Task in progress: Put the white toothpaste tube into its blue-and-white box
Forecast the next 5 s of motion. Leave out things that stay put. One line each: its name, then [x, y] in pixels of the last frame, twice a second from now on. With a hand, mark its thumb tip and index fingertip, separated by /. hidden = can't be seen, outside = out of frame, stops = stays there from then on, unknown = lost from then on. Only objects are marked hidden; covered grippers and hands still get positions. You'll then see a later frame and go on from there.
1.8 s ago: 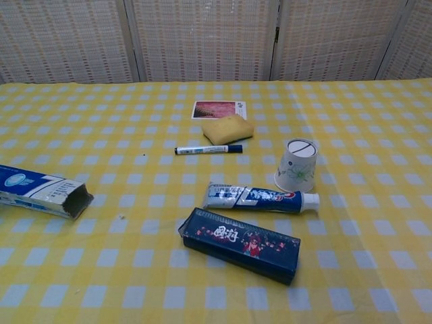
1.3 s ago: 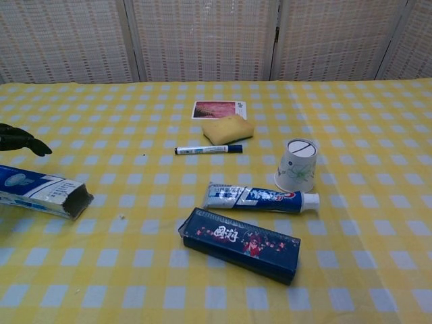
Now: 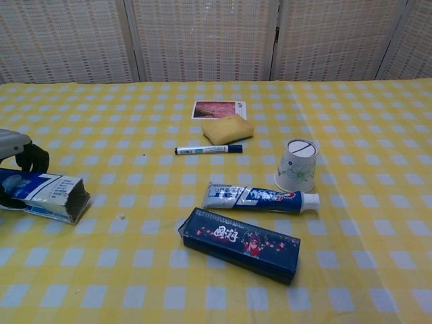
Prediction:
blue-and-white toothpaste box: [28, 191] [31, 188] [32, 179] [28, 177] [17, 173] [6, 172] [3, 170] [2, 166] [1, 162] [2, 159] [14, 160]
toothpaste tube with white cap: [260, 199] [260, 199] [260, 199] [260, 199] [260, 199] [260, 199] [258, 199] [252, 197] [244, 191] [237, 166] [244, 87]
white floral paper cup: [296, 166] [296, 166] [296, 166] [296, 166] [296, 166] [296, 166] [296, 166] [294, 164] [291, 160] stops
left robot hand: [25, 205]/[41, 175] [29, 203]/[44, 171] [30, 195]/[43, 162] [26, 193]/[38, 160] [13, 188]/[24, 156] [1, 187]/[9, 155] [0, 186]/[4, 155] outside outside outside outside
right robot hand: outside outside [357, 169]/[318, 133] [284, 184]/[255, 160] [277, 198]/[253, 175] [270, 206]/[247, 185] [258, 210]/[235, 188] [241, 210]/[221, 189] [228, 203]/[214, 183] [220, 172]/[212, 150] [241, 79]/[231, 63]

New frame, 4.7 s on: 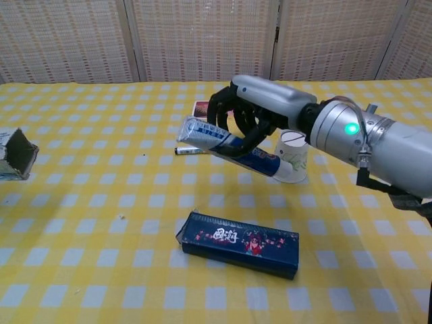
blue-and-white toothpaste box: [2, 156] [22, 162] [63, 151] [117, 154] [149, 151] [155, 137] [151, 120] [137, 97] [132, 90] [126, 84] [95, 117]
toothpaste tube with white cap: [234, 148] [251, 47] [261, 5] [242, 0] [208, 0] [188, 0] [175, 3] [154, 26] [140, 57] [128, 69] [99, 109]
left robot hand: outside [21, 182]/[24, 140] [67, 170]/[63, 125] [122, 175]/[114, 123] [154, 168]/[141, 117] [160, 153]/[145, 102] [157, 136]/[138, 88] [140, 114]/[120, 72] [134, 107]/[115, 68] [129, 101]/[109, 63] [100, 132]/[90, 89]
right robot hand: [217, 150]/[212, 126] [257, 32]/[243, 21] [280, 2]/[258, 0] [255, 0]/[236, 0] [217, 0]/[200, 0] [201, 0]/[182, 0] [196, 0]/[172, 0] [193, 15]/[167, 0] [177, 29]/[160, 0] [179, 8]/[171, 0] [293, 0]/[294, 0]

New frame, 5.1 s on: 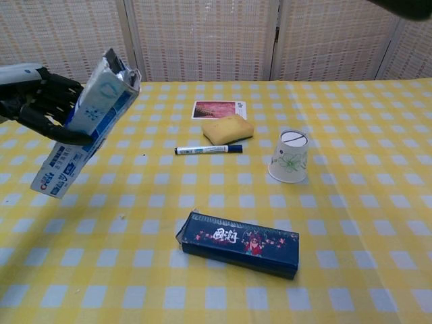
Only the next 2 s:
blue-and-white toothpaste box: [87, 126] [71, 156] [75, 187] [81, 200] [89, 197]
toothpaste tube with white cap: [92, 119] [77, 153] [80, 186] [87, 201] [94, 199]
left robot hand: [92, 140]/[86, 95] [78, 169]/[75, 133] [84, 201]/[85, 169] [71, 194]/[77, 160] [20, 140]/[37, 96]
right robot hand: [321, 0]/[324, 0] [350, 36]/[344, 8] [408, 65]/[394, 19] [431, 67]/[425, 18] outside

